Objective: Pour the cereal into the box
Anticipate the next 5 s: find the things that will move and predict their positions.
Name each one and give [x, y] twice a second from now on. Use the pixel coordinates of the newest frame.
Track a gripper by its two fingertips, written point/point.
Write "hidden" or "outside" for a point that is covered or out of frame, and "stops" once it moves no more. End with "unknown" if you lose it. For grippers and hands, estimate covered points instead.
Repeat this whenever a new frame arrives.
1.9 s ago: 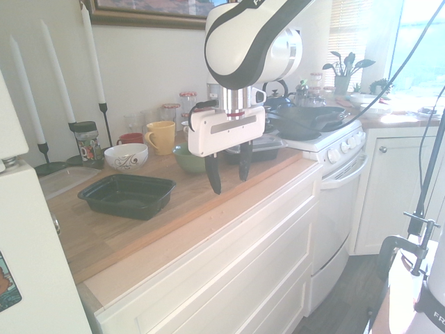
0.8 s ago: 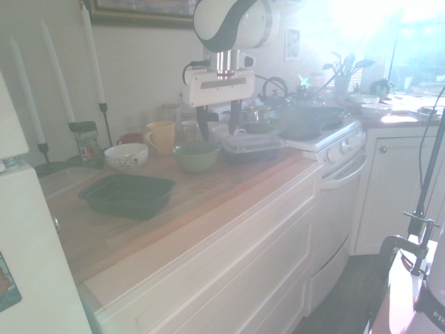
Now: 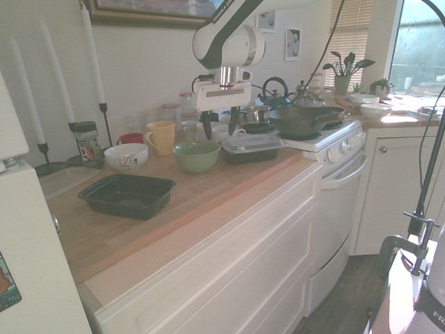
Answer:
green bowl: [197, 157] [197, 157] [197, 157] [196, 156] [196, 156] [195, 155] [192, 154] [185, 153] [185, 151] [184, 138] [175, 128]
robot gripper: [209, 139]/[231, 135] [202, 147]/[223, 143] [194, 147]/[213, 142] [192, 148]/[210, 144] [191, 151]/[209, 146] [191, 153]/[208, 148] [194, 152]/[206, 148] [197, 149]/[205, 147] [199, 146]/[205, 145] [199, 134]/[205, 132] [191, 123]/[197, 121]

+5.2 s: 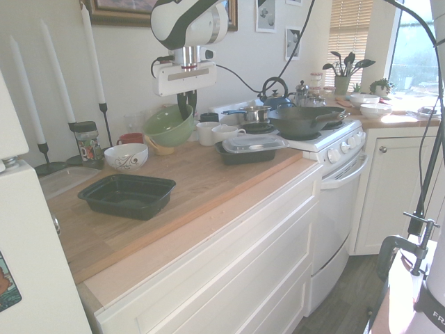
green bowl: [169, 126] [153, 132] [142, 138] [138, 143] [136, 147] [137, 149] [134, 148] [129, 146] [128, 142] [128, 138] [137, 136]
ring-shaped cereal: hidden hidden [146, 148] [143, 153] [141, 161] [139, 181] [137, 194] [136, 198] stops
robot gripper: [186, 120]/[192, 118] [169, 123]/[174, 120] [157, 126]/[162, 122] [153, 128]/[158, 124] [150, 131]/[155, 127] [150, 133]/[156, 129] [149, 132]/[154, 128] [144, 130]/[150, 126] [143, 125]/[148, 121] [141, 120]/[147, 116] [151, 121]/[157, 117]

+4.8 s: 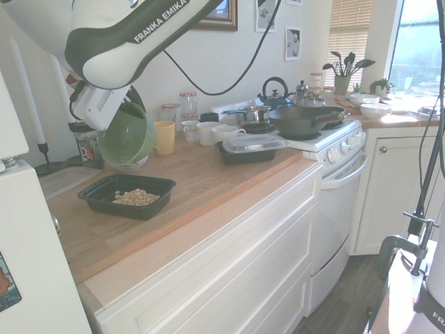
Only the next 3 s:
green bowl: [127, 135] [151, 137] [170, 140] [172, 151] [173, 158] stops
robot gripper: [140, 118]/[146, 113] [167, 125]/[174, 123] [189, 134]/[196, 134] [190, 146]/[197, 146] [189, 154]/[197, 154] [187, 154]/[195, 155] [186, 156]/[195, 159]

